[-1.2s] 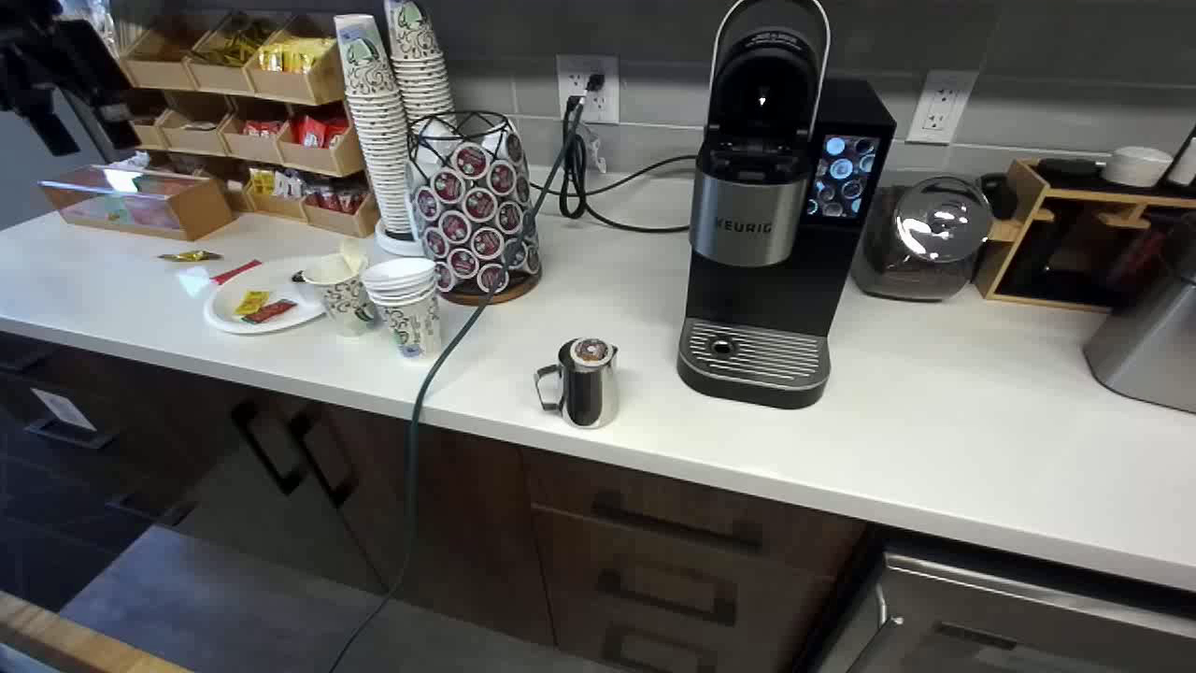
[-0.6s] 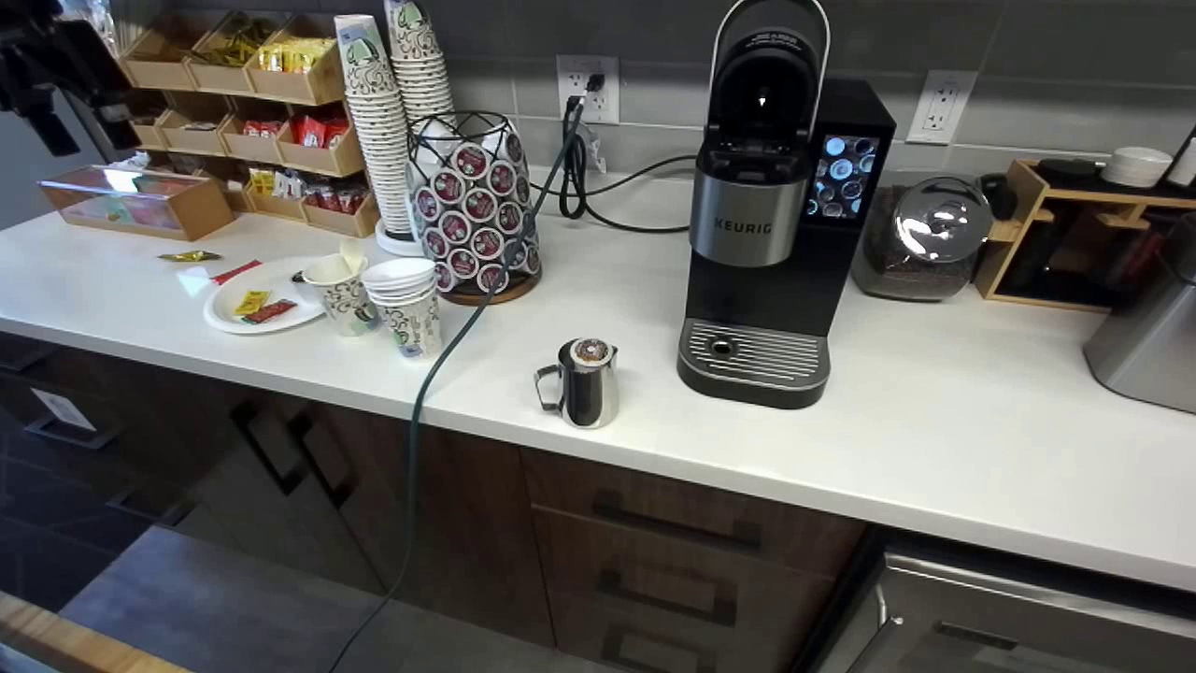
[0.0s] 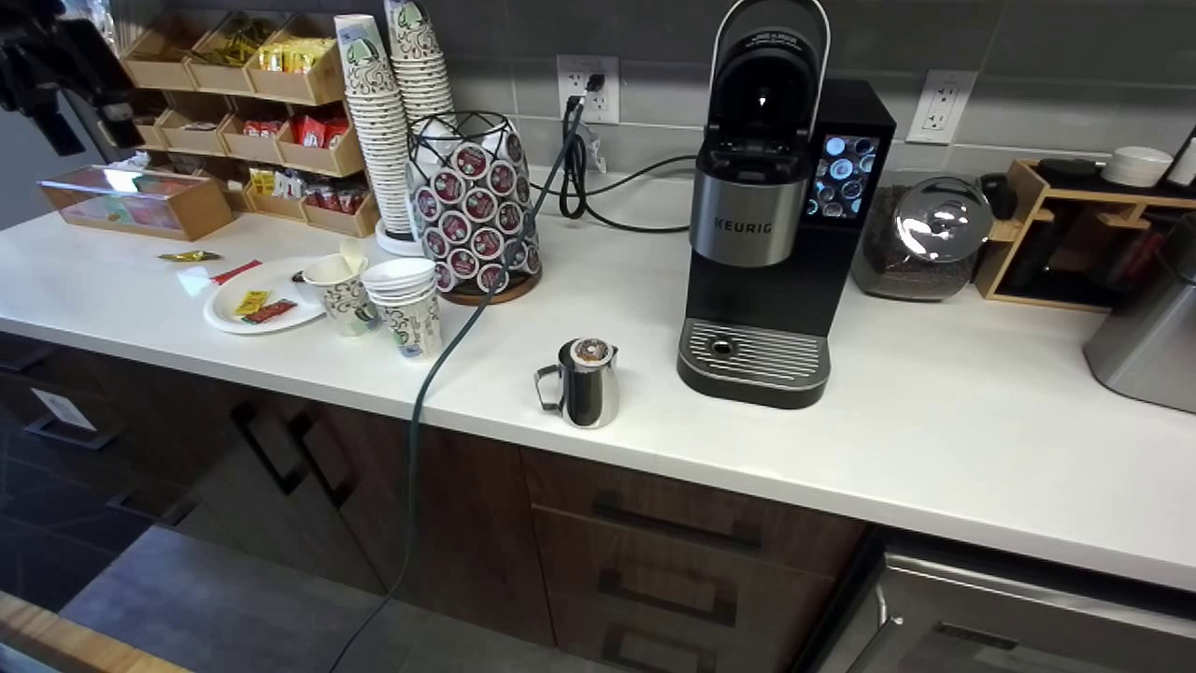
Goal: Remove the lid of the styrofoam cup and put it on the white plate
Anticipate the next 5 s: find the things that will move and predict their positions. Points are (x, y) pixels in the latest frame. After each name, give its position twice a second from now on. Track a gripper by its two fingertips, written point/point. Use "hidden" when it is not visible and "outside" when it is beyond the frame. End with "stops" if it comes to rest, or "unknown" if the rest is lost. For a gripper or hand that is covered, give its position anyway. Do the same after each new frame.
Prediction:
white plastic cup lid: (398, 275) (398, 275) (398, 275) (399, 274) (399, 272) (400, 270) (400, 258) (312, 160) (237, 218) (203, 270) (251, 289)
gripper: (135, 146)/(78, 154) (309, 220)/(278, 210) (376, 298)/(363, 267) (381, 302)/(388, 259) (391, 295)/(403, 256) (394, 297)/(398, 279) (395, 283)/(396, 280) (318, 187)/(317, 184) (160, 221)/(158, 219) (217, 280)/(215, 279) (256, 283)/(251, 280)

